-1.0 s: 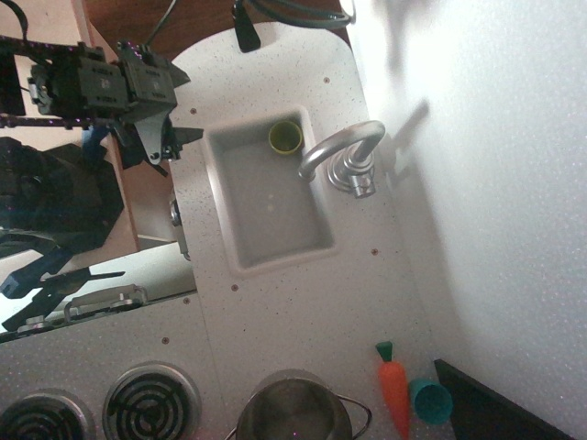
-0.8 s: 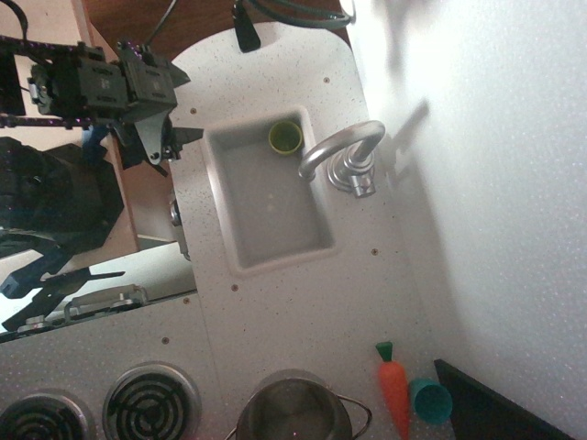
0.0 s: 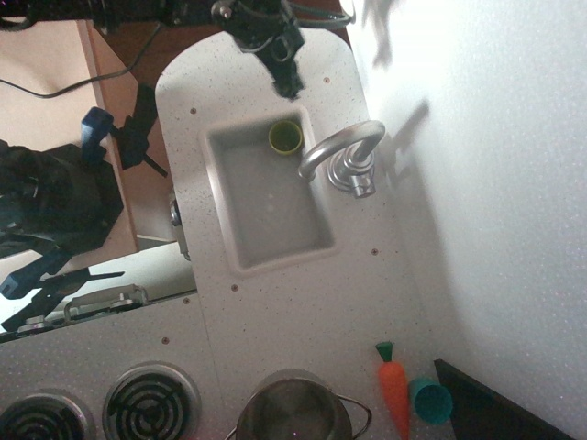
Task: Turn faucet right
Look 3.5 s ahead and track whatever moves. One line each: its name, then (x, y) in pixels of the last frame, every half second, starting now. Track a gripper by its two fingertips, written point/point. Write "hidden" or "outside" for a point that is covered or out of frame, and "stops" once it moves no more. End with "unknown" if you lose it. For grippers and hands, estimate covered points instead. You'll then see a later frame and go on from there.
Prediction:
silver curved faucet: (346, 157) (348, 159) (357, 169) (357, 169) (357, 169) (360, 169) (364, 170) (367, 170)
black robot gripper: (304, 41)/(304, 87) (308, 83)/(323, 126) (314, 169)/(325, 219) (289, 183)/(298, 240) (260, 84)/(281, 139) (308, 83)/(322, 142) (363, 107)/(379, 162) (349, 138)/(374, 189)

